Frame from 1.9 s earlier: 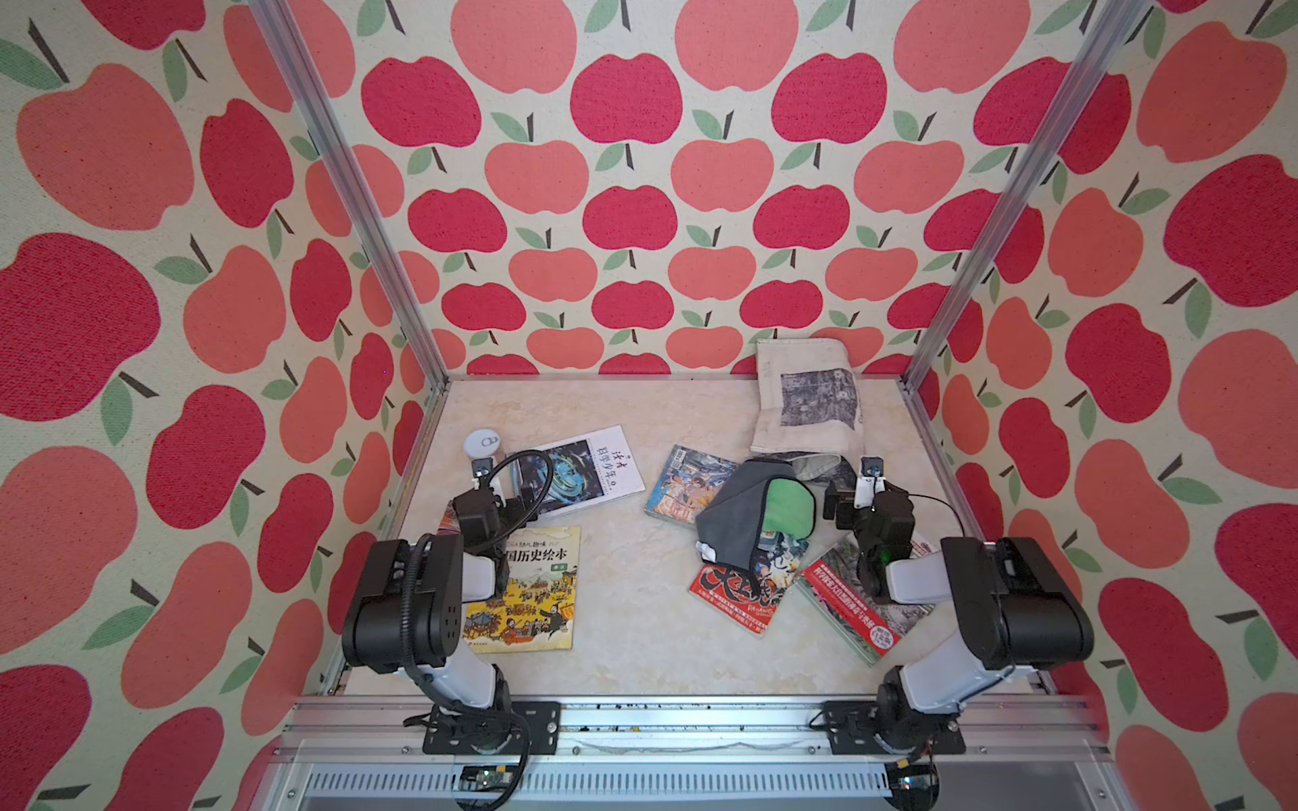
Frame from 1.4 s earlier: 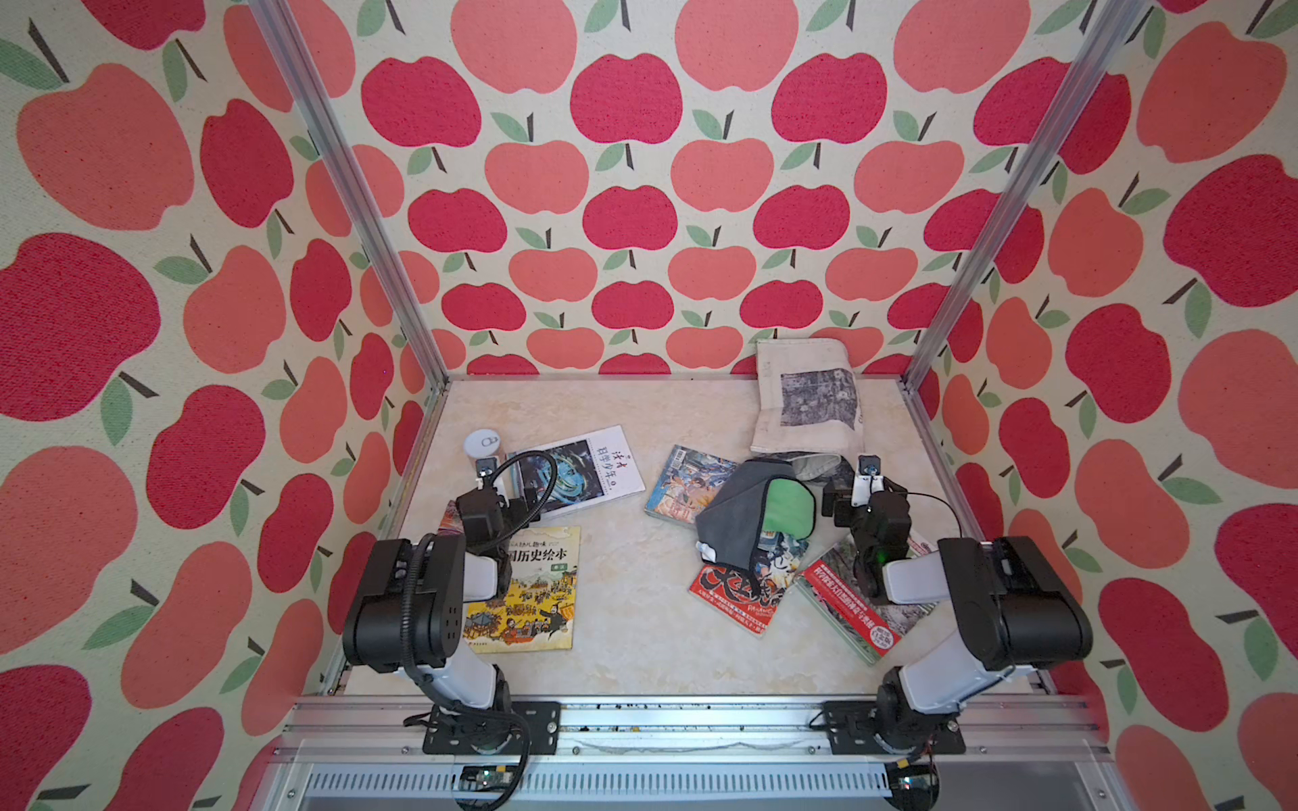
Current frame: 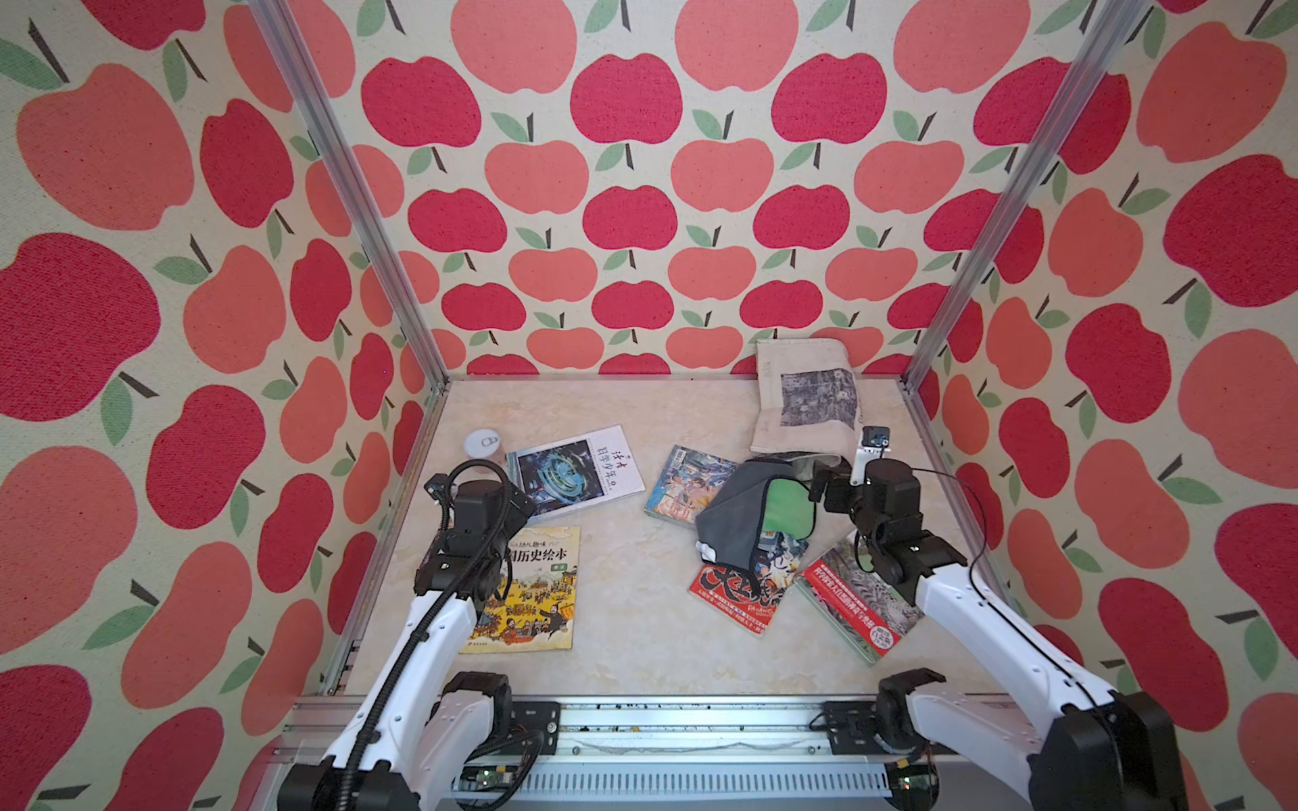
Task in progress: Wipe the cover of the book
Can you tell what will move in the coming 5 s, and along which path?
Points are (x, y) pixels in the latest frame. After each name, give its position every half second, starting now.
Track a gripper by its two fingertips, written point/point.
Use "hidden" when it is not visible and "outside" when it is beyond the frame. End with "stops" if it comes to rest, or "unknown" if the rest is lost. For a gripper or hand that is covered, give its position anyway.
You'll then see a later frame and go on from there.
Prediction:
grey and green cloth: (756, 515) (752, 515) (744, 515) (737, 512) (738, 508) (732, 509) (711, 518) (671, 538) (644, 556) (638, 551) (647, 529)
yellow picture book: (519, 588) (519, 588) (523, 587) (538, 582) (555, 576) (562, 574) (562, 574) (561, 575) (559, 577) (571, 580) (592, 583)
robot's left gripper: (478, 527)/(516, 489) (470, 595)/(509, 551) (460, 611)/(486, 562) (498, 586)/(526, 544) (503, 588)/(534, 546) (493, 562)/(526, 522) (511, 551)/(546, 516) (500, 591)/(533, 549) (504, 572)/(534, 532) (537, 570)/(572, 537) (533, 579)/(570, 544)
robot's right gripper: (816, 462)/(870, 467) (750, 518)/(796, 511) (737, 524)/(782, 518) (726, 517)/(771, 511) (714, 511)/(755, 502) (728, 506)/(731, 505) (694, 510)/(697, 508) (659, 521)/(662, 518) (608, 551)/(611, 550) (632, 564)/(635, 563) (643, 525)/(646, 523)

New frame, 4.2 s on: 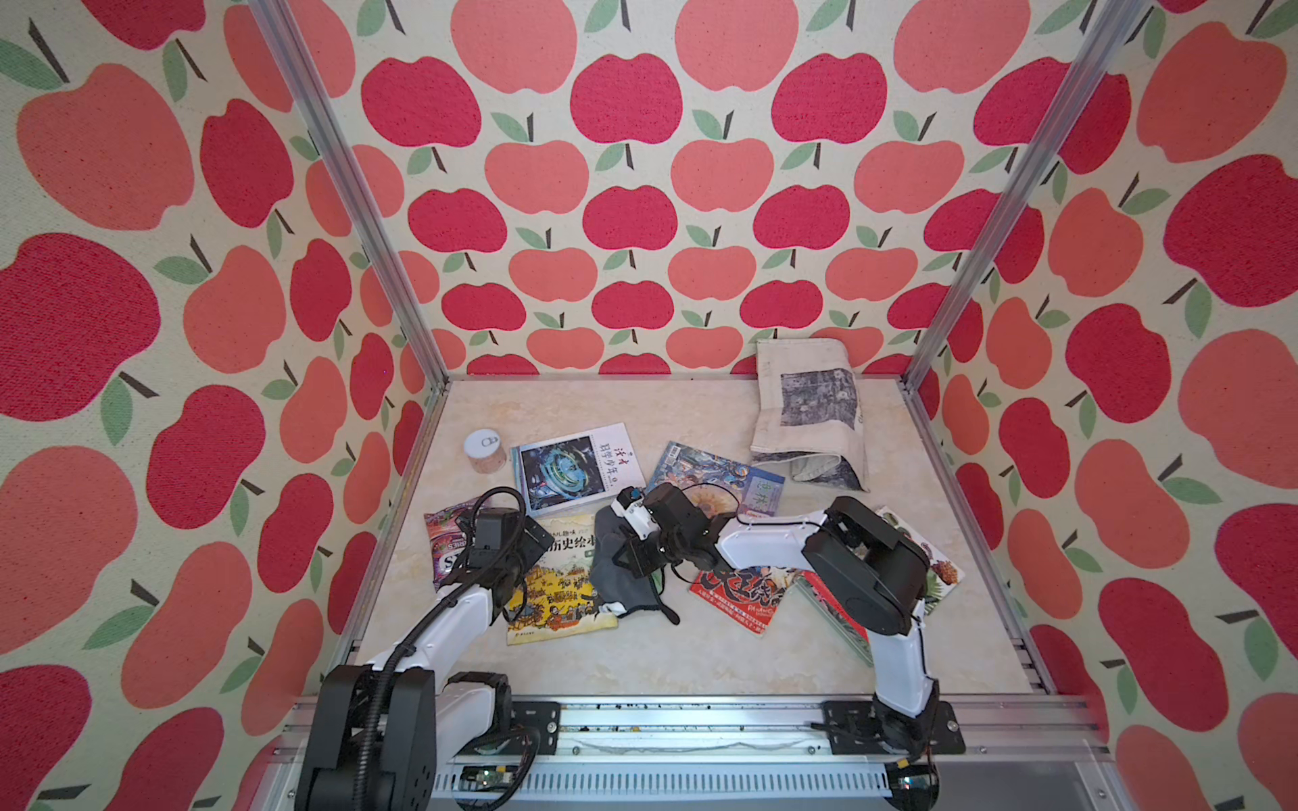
grey and green cloth: (633, 564) (642, 542) (633, 527) (579, 540) (581, 543) (611, 536) (629, 536) (605, 548) (575, 560) (584, 569) (622, 573)
yellow picture book: (558, 578) (579, 581) (596, 584) stops
robot's left gripper: (509, 569)/(542, 531) (539, 577)/(575, 543) (532, 578)/(566, 542) (515, 589)/(547, 548) (515, 581)/(545, 540) (522, 583)/(552, 542) (525, 579)/(554, 539) (525, 578)/(554, 538) (520, 578)/(550, 538) (521, 578)/(551, 538) (509, 577)/(535, 534)
robot's right gripper: (613, 561)/(616, 560) (643, 546)/(646, 545) (618, 509)/(621, 507) (555, 536)/(558, 534) (563, 540)/(566, 537) (604, 534)/(607, 532) (624, 535)/(627, 533) (596, 542)/(599, 540) (556, 556)/(559, 554) (569, 571)/(572, 569) (623, 566)/(626, 564)

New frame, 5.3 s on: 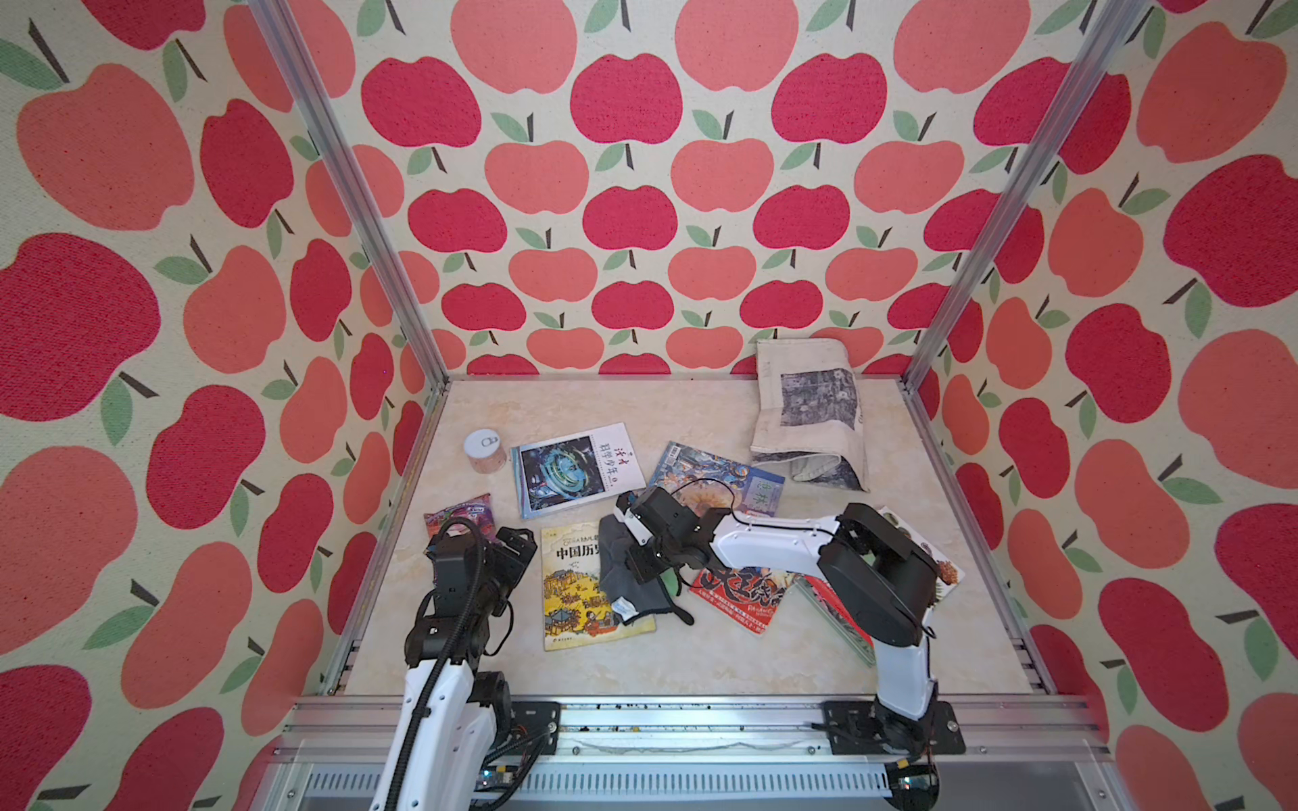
grey and green cloth: (639, 570) (597, 582) (572, 596) (613, 595) (632, 593) (588, 608) (588, 626) (589, 635) (579, 640) (574, 644) (609, 641)
robot's right gripper: (627, 565)/(630, 563) (573, 578)/(575, 576) (552, 593)/(555, 590) (611, 585)/(614, 582) (627, 588)/(630, 585) (565, 605)/(568, 602) (573, 624)/(575, 620) (638, 623)/(641, 619) (603, 633)/(605, 629) (562, 647)/(564, 643) (606, 635)/(608, 631)

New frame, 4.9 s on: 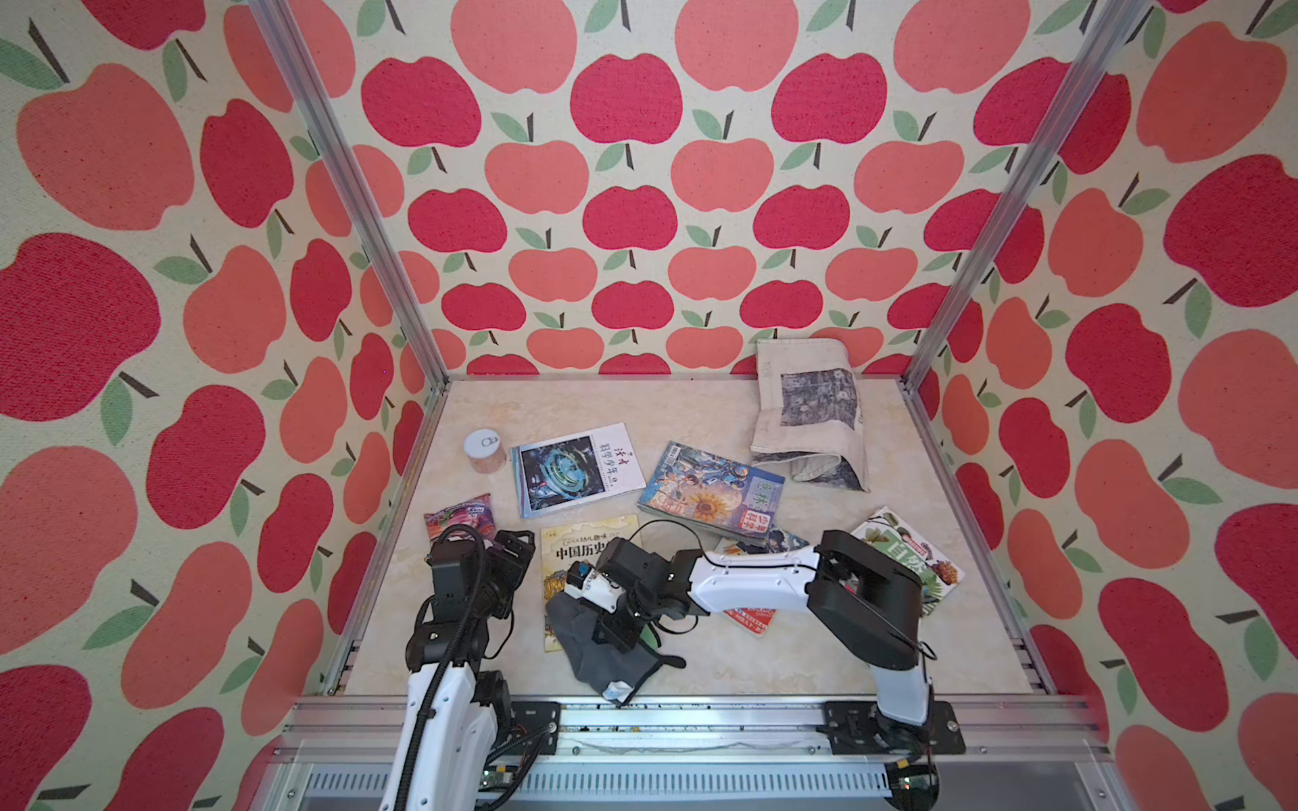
grey and green cloth: (602, 643) (649, 633) (639, 578) (621, 539) (584, 558) (586, 588) (587, 618) (622, 606) (723, 528) (777, 504) (788, 498)
yellow picture book: (596, 580) (596, 580) (596, 580) (592, 584) (576, 598) (576, 598) (576, 598) (576, 598) (576, 596) (576, 596) (566, 598)
robot's left gripper: (513, 579)/(531, 534) (516, 580)/(534, 535) (517, 573)/(536, 530) (517, 574)/(537, 531) (517, 575)/(537, 532) (514, 579)/(535, 535) (523, 595)/(548, 552) (523, 553)/(553, 515) (609, 587)/(655, 569) (656, 603)/(708, 598) (610, 630)/(664, 625)
robot's right gripper: (595, 639)/(597, 636) (640, 628)/(643, 625) (631, 574)/(634, 572) (615, 530)/(618, 529) (567, 555)/(570, 552) (537, 573)/(540, 571) (557, 597)/(559, 594) (601, 609)/(603, 606) (720, 512)/(723, 511) (778, 493)/(782, 493) (779, 491)/(783, 492)

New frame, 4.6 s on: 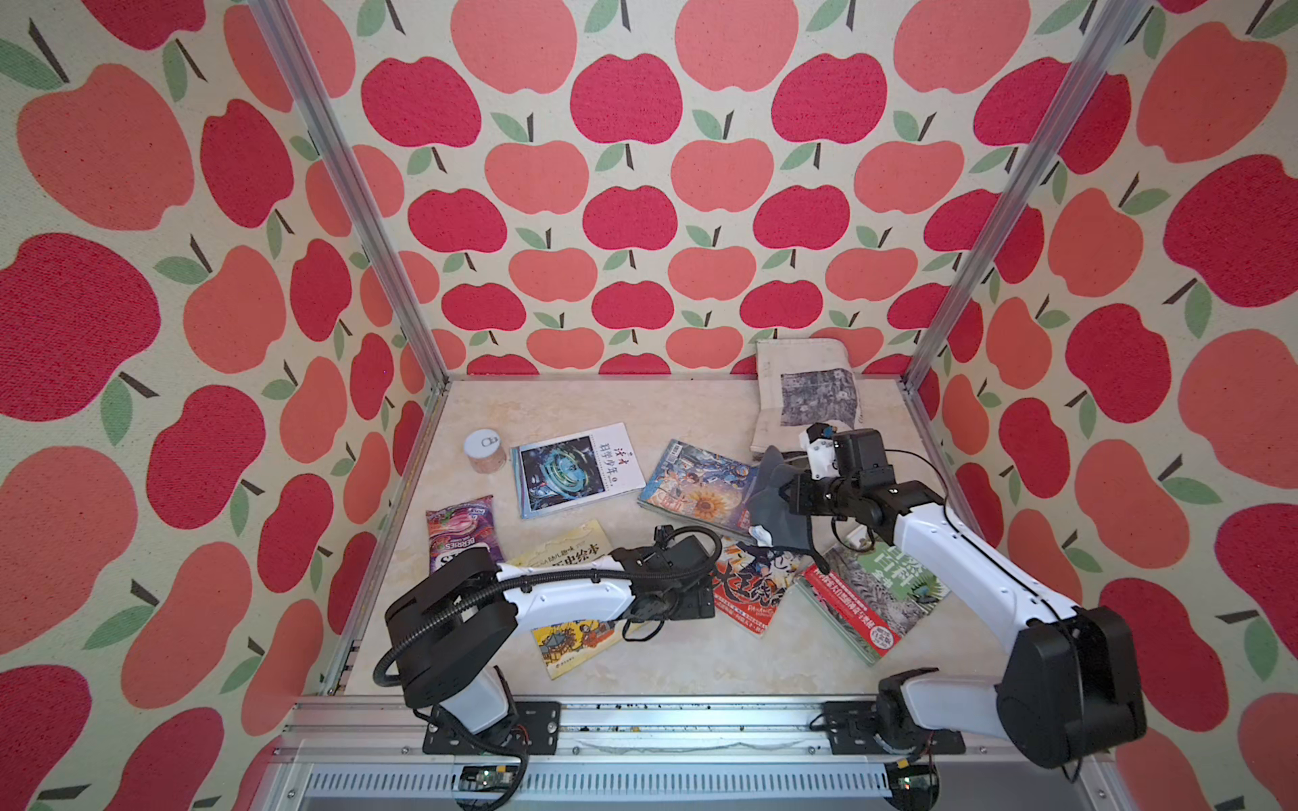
grey and green cloth: (785, 503) (789, 497) (792, 492) (801, 497) (803, 504) (803, 505) (800, 505) (800, 506) (812, 503) (817, 515) (808, 526)
yellow picture book: (576, 596) (563, 598) (550, 600) stops
blue sunflower book: (712, 491) (714, 490) (716, 489) (716, 489) (714, 489) (716, 489) (706, 500) (696, 516) (723, 530) (738, 535) (724, 535)
robot's left gripper: (656, 605)/(707, 601) (600, 626)/(654, 619) (641, 535)/(678, 511) (696, 525)/(715, 487) (716, 529)/(728, 492) (707, 513)/(712, 505) (677, 501)/(680, 499) (706, 545)/(710, 544) (725, 552)/(753, 534) (709, 525)/(747, 512) (668, 467)/(706, 466)
robot's right gripper: (781, 491)/(784, 492) (780, 491)/(784, 491) (791, 480)/(794, 480) (803, 486)/(806, 486) (805, 492)/(808, 492) (805, 492)/(808, 492) (802, 494)/(806, 494) (802, 494)/(805, 495) (815, 491)/(818, 492) (819, 503)/(822, 504) (810, 513)/(813, 515)

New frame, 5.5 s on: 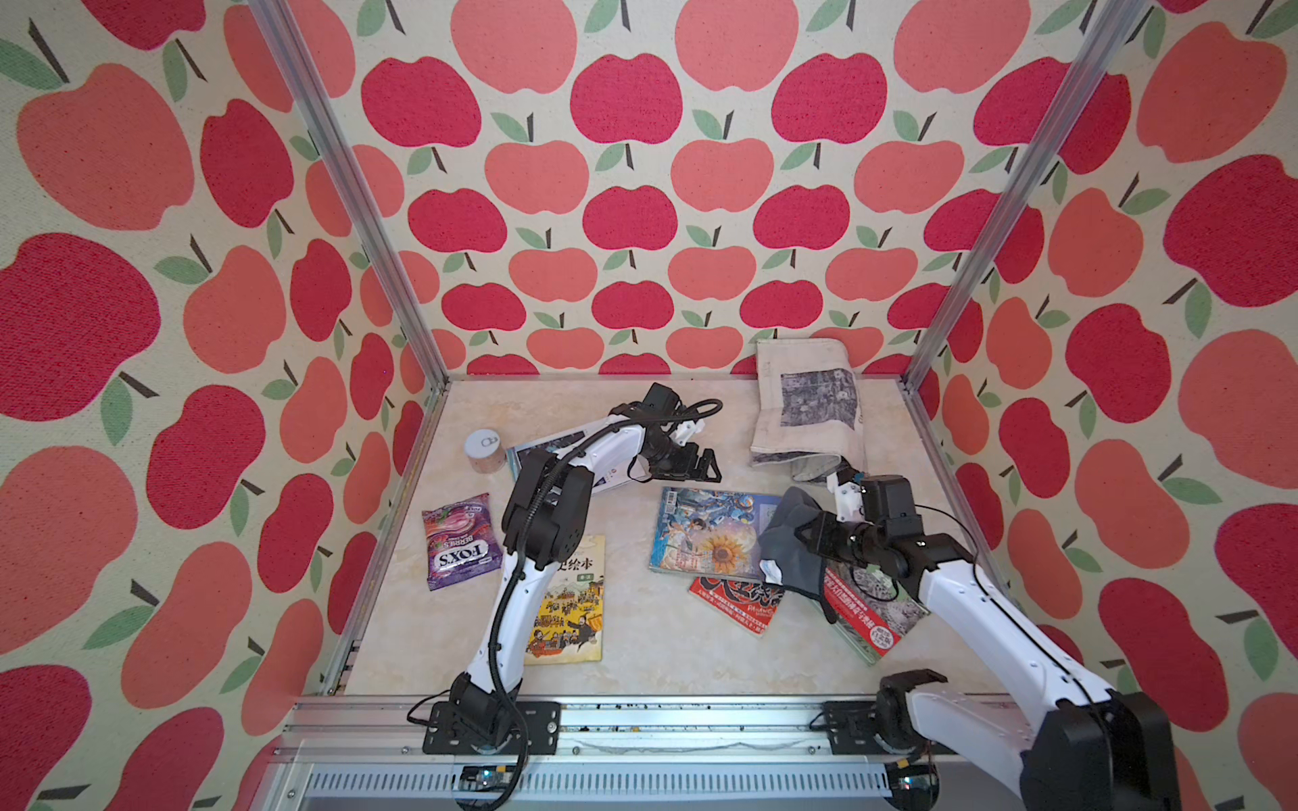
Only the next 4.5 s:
grey and green cloth: (797, 541) (783, 594) (792, 579) (756, 548) (751, 527) (798, 556) (784, 552) (759, 531) (792, 532) (830, 566)
blue sunflower book: (724, 535) (724, 535) (709, 560) (713, 575) (714, 578) (714, 580) (703, 583) (691, 590) (724, 588) (771, 590)
robot's left gripper: (687, 477)/(721, 478) (698, 480)/(732, 481) (683, 519)/(716, 520) (664, 572)/(699, 564) (643, 571)/(683, 562) (661, 548)/(699, 536) (656, 570)/(689, 552) (631, 583)/(665, 561) (698, 564)/(727, 543) (747, 557)/(771, 533)
robot's right gripper: (797, 532)/(800, 533) (774, 581)/(778, 581) (788, 570)/(791, 571) (747, 531)/(751, 532) (746, 507)/(749, 507) (808, 543)/(812, 543) (768, 545)/(772, 545) (738, 532)/(742, 532) (791, 522)/(795, 523) (834, 554)/(838, 555)

